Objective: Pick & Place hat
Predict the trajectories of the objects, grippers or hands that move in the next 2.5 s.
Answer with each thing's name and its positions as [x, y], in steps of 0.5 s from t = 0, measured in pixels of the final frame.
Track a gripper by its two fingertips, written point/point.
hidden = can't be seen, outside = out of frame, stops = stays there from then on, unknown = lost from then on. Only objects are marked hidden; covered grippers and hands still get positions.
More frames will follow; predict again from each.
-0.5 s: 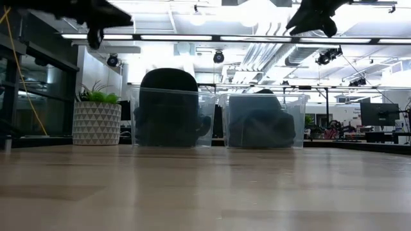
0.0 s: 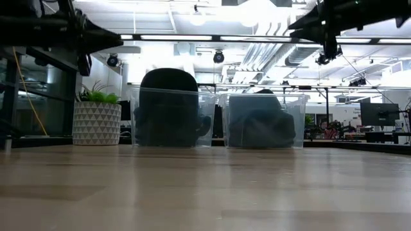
robot's left gripper: [122, 38]/[122, 38] [121, 56]/[121, 56] [121, 57]/[121, 57] [116, 61]/[116, 61] stops
robot's right gripper: [287, 29]/[288, 35] [295, 24]/[295, 29] [297, 24]/[297, 30] [306, 27]/[305, 34] [321, 22]/[318, 29] [325, 30]/[323, 36]

